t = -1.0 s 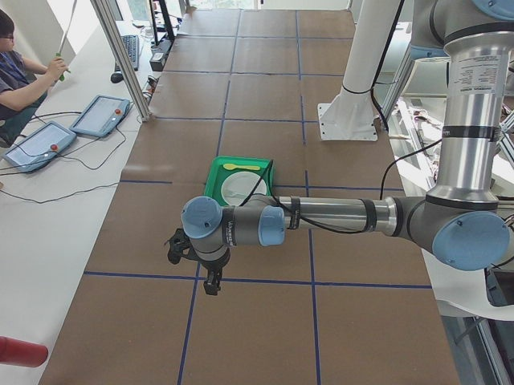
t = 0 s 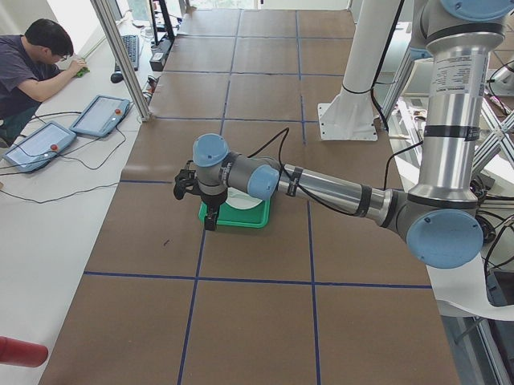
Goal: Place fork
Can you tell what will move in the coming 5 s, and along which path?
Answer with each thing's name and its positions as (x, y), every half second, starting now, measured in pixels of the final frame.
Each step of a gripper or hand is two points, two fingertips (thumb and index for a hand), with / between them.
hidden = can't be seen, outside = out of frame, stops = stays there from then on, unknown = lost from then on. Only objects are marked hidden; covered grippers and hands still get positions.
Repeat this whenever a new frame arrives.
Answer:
pale plastic fork: hidden (243, 196) (243, 196) (243, 196) (243, 196) (243, 196) (243, 195) (243, 194) (243, 193) (240, 201) (236, 211)
robot gripper: (210, 230)/(211, 226) (220, 209)/(222, 205) (226, 201)/(228, 197) (230, 201)/(231, 197) (232, 203)/(234, 198) (234, 202)/(235, 198) (235, 201)/(236, 197) (235, 198)/(237, 195) (236, 196)/(237, 194) (233, 205)/(234, 202) (228, 215)/(229, 211)

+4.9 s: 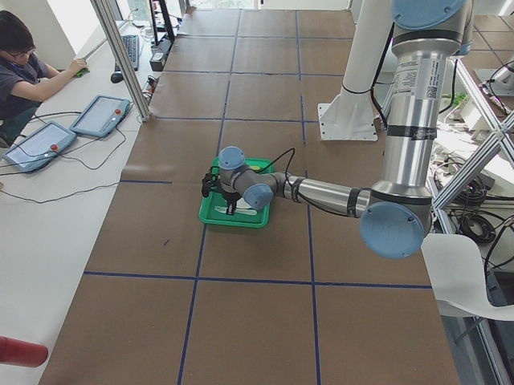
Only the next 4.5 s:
robot gripper: (230, 215)/(230, 212) (220, 213)/(221, 210) (210, 212)/(212, 208) (208, 228)/(211, 224) (214, 260)/(216, 255) (219, 291)/(221, 285) (219, 293)/(222, 287) stops
human hand on the right: (64, 74)/(67, 78) (57, 75)/(60, 79) (49, 76)/(53, 81) (50, 75)/(54, 80) (59, 70)/(62, 75) (67, 66)/(69, 71) stops

